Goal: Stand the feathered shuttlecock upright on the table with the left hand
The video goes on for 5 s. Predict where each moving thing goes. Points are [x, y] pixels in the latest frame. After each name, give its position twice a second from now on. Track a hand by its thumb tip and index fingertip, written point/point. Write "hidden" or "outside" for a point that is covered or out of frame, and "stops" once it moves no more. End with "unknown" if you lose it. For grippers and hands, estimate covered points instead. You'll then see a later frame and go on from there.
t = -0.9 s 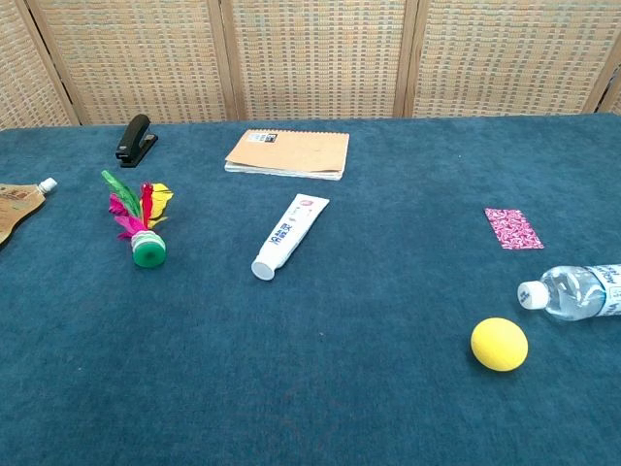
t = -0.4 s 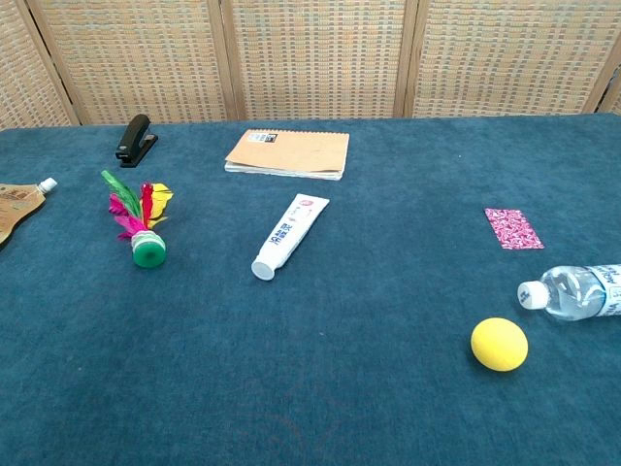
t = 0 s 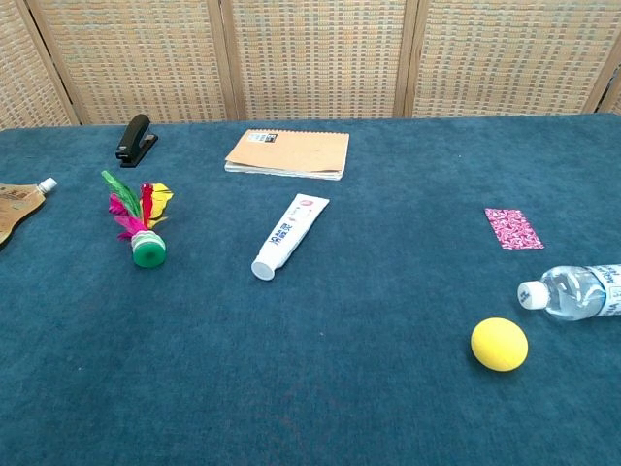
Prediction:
colorful feathered shuttlecock: [142, 218] [142, 218] [142, 218] [142, 218] [139, 212] [127, 158] [126, 143] [133, 175] [144, 171] [119, 178] [118, 178]
left robot hand: outside [91, 203]/[111, 170] [113, 199]/[126, 176] [115, 189]/[124, 178] [112, 181]/[116, 175] [93, 123]/[98, 117] [94, 106]/[99, 99] [93, 147]/[98, 141] [82, 178]/[150, 107] [53, 156]/[94, 41] outside

